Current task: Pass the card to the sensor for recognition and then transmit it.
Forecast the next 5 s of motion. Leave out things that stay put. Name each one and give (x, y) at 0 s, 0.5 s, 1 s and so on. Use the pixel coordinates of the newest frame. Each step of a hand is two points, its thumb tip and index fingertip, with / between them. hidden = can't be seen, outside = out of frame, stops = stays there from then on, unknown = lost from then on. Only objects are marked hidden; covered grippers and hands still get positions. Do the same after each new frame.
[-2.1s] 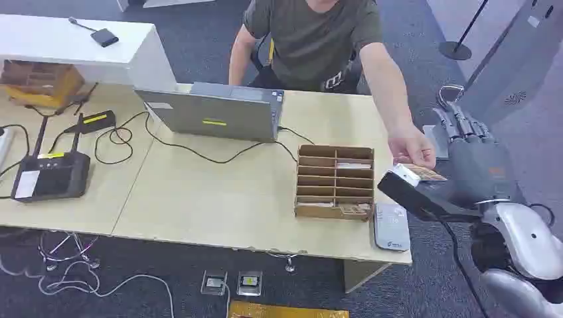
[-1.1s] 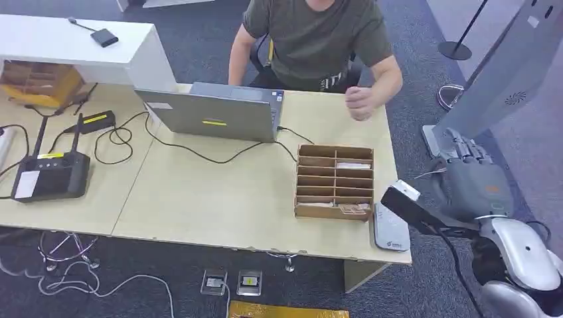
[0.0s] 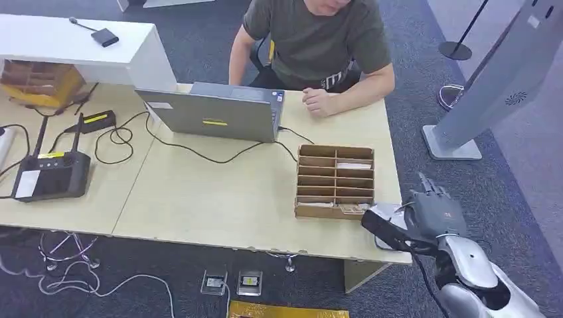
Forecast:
gold card: (406, 206) (387, 213) (389, 220) (393, 235) (407, 208) (429, 149) (395, 124) (342, 128) (330, 117) (307, 88) (307, 113)
right robot hand: (408, 209)/(409, 203) (389, 215)/(387, 208) (393, 223)/(391, 216) (395, 239)/(394, 232) (410, 212)/(409, 203) (431, 152)/(433, 144) (397, 127)/(398, 119) (347, 131)/(343, 123) (335, 137)/(334, 115) (314, 150)/(322, 91) (314, 174)/(327, 119)
human hand on the left: (304, 90)/(303, 100) (304, 90)/(302, 100) (303, 90)/(302, 100) (303, 90)/(302, 100) (303, 90)/(302, 100) (303, 90)/(302, 100) (315, 93)/(310, 108) (333, 108)/(322, 124) (331, 113)/(319, 120) (318, 87)/(312, 95) (314, 112)/(318, 118)

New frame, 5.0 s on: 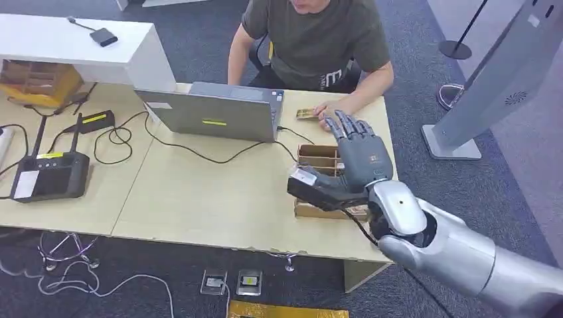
right robot hand: (314, 174)/(327, 119) (340, 213)/(357, 157) (342, 223)/(357, 169) (344, 224)/(351, 172) (341, 222)/(347, 173) (348, 223)/(356, 174) (351, 224)/(360, 176) (347, 224)/(357, 176) (345, 224)/(355, 178) (347, 222)/(355, 182) (352, 215)/(356, 191)
human hand on the left: (314, 112)/(318, 118) (305, 106)/(306, 115) (301, 107)/(301, 115) stops

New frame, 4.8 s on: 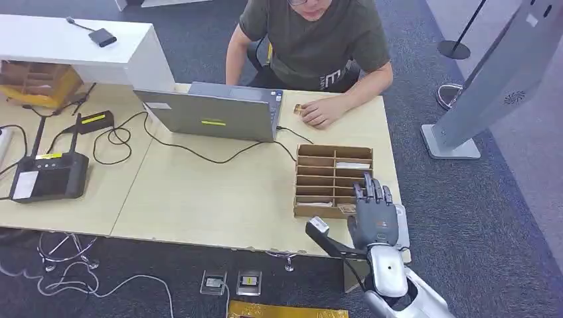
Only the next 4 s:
tan patterned card: (351, 209) (349, 206) (345, 207) (340, 207) (341, 208) (354, 186) (371, 149) (359, 134) (333, 134)
right robot hand: (350, 217)/(356, 186) (355, 211)/(356, 199) (349, 212)/(349, 200) (342, 211)/(342, 200) (342, 212)/(341, 202) (355, 191)/(353, 181) (374, 155)/(371, 143) (360, 140)/(356, 129) (332, 140)/(328, 130)
human hand on the left: (301, 107)/(301, 115) (301, 107)/(301, 115) (301, 107)/(301, 115) (301, 107)/(301, 115) (301, 107)/(301, 115) (307, 105)/(306, 113) (317, 100)/(316, 109) (327, 109)/(326, 119) (335, 124)/(334, 134)

